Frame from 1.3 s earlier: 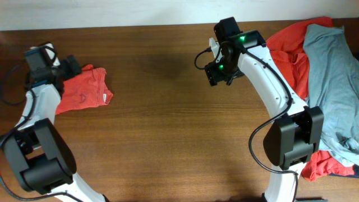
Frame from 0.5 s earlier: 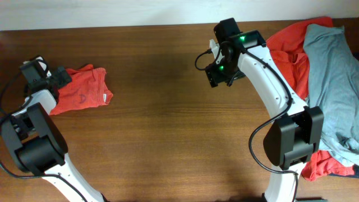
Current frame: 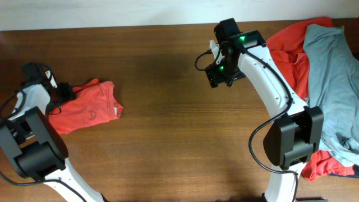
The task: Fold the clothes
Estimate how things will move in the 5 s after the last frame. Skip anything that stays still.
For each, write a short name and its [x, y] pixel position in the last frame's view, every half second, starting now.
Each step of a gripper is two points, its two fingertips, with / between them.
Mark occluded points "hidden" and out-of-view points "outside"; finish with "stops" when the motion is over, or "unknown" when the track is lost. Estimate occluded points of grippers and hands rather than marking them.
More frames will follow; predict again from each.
folded red shirt: [84, 107] [84, 109] [84, 111] [84, 112] [79, 111] [70, 115] [62, 117] stops
robot's left gripper: [58, 107]/[75, 97] [52, 108]/[74, 96] [91, 81]/[104, 82] [112, 100]/[117, 101] [95, 79]/[102, 80] [61, 90]/[77, 86] [55, 74]/[81, 68] [85, 76]/[112, 74] [82, 78]/[111, 79] [79, 114]/[113, 116] [81, 120]/[114, 122]
robot's right gripper: [211, 83]/[228, 77] [211, 83]/[229, 78] [211, 84]/[229, 78] [212, 85]/[229, 79] [212, 86]/[229, 80] [212, 86]/[229, 80] [216, 71]/[241, 66] [245, 66]/[271, 66] [261, 62]/[292, 62] [261, 109]/[292, 110] [254, 120]/[283, 120]

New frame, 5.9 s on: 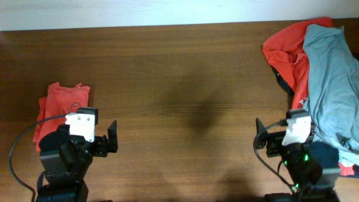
robot's left gripper: [81, 120]/[114, 122] [81, 120]/[114, 123] [81, 120]/[114, 123] [81, 120]/[114, 123] [82, 122]/[114, 124] [95, 130]/[126, 134] [89, 121]/[122, 124] [94, 126]/[125, 130] stops
robot's right gripper: [258, 119]/[290, 114] [252, 120]/[284, 115] [248, 125]/[278, 119] stops

